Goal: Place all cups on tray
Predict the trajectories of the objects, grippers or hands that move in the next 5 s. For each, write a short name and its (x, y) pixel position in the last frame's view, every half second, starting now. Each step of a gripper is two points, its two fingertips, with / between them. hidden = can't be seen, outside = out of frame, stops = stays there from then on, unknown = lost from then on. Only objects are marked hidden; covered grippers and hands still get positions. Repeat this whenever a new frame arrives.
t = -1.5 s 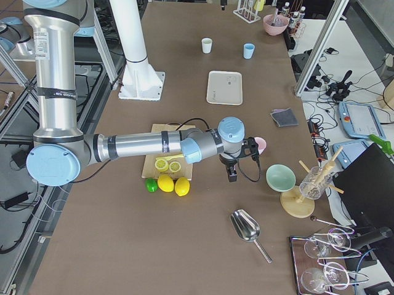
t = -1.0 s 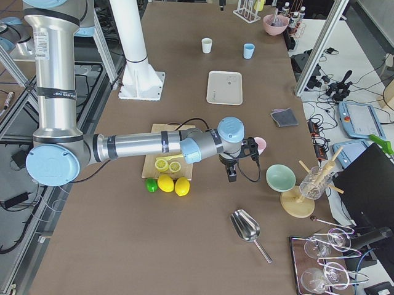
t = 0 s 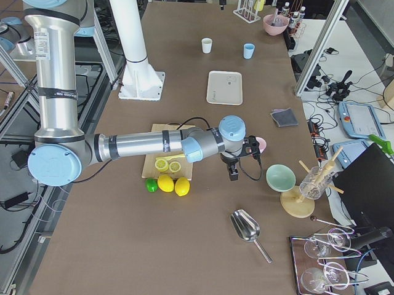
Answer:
green cup: hidden hidden hidden hidden hidden (212, 144) (212, 144) (212, 144) (212, 144) (215, 133) (218, 120)
robot's right gripper: (227, 158)/(232, 177) (227, 157)/(232, 176) (227, 156)/(232, 175) (226, 155)/(231, 174) (226, 154)/(231, 172) (222, 140)/(227, 158) (215, 136)/(219, 152) (213, 141)/(217, 156) (213, 141)/(217, 155) (213, 145)/(215, 153) (217, 138)/(217, 138)

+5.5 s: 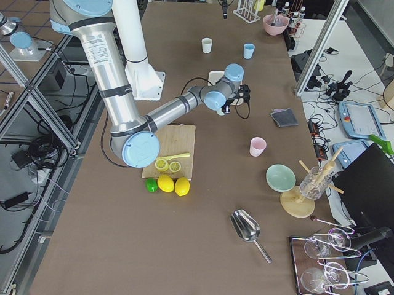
green cup: (222, 107) (218, 100) (215, 93) stops
white cup: (207, 45) (207, 45) (207, 45) (207, 45) (207, 45) (207, 45) (208, 45) (213, 49) (219, 59) (220, 72) (223, 76)
robot's left gripper: (225, 13)/(225, 18) (224, 21)/(224, 26) (220, 28)/(220, 33) (211, 32)/(210, 37) (207, 35)/(206, 40) (207, 38)/(206, 42) (207, 41)/(207, 41) (214, 43)/(214, 43) (220, 56)/(220, 56) (220, 67)/(220, 68) (222, 70)/(222, 70)
robot's right gripper: (223, 110)/(223, 111) (217, 95)/(217, 95) (216, 94)/(216, 95) (219, 87)/(219, 97) (221, 85)/(221, 98) (222, 85)/(222, 98) (228, 87)/(228, 100) (239, 103)/(239, 117) (246, 121)/(247, 136) (248, 134)/(250, 150) (251, 138)/(251, 153)

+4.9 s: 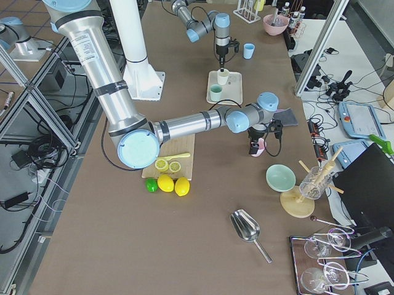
pink cup: (257, 146) (257, 146) (257, 146) (256, 138) (253, 122) (250, 107) (245, 95) (240, 91) (236, 93) stops
robot's left gripper: (222, 70)/(222, 70) (222, 64)/(221, 69) (223, 56)/(222, 63) (234, 38)/(232, 45) (243, 25)/(241, 32) (249, 31)/(249, 38) (248, 39)/(249, 46) (249, 46)/(249, 47) (247, 55)/(247, 55) (239, 63)/(239, 63) (234, 67)/(234, 69)
robot's right gripper: (250, 138)/(251, 153) (255, 141)/(254, 155) (255, 145)/(254, 157) (252, 150)/(252, 152) (255, 137)/(255, 137) (251, 110)/(251, 111) (243, 97)/(243, 97) (236, 92)/(236, 92) (233, 91)/(232, 94) (236, 83)/(234, 95) (241, 83)/(238, 96)

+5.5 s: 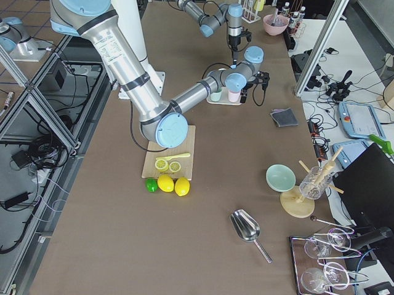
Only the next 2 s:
robot's left gripper: (233, 57)/(234, 63) (233, 30)/(231, 37) (231, 7)/(228, 14) outside/(225, 4) outside/(225, 1)
robot's right gripper: (243, 88)/(241, 102) (251, 112)/(251, 127) (247, 143)/(250, 161) (243, 159)/(247, 178) (243, 162)/(247, 181)

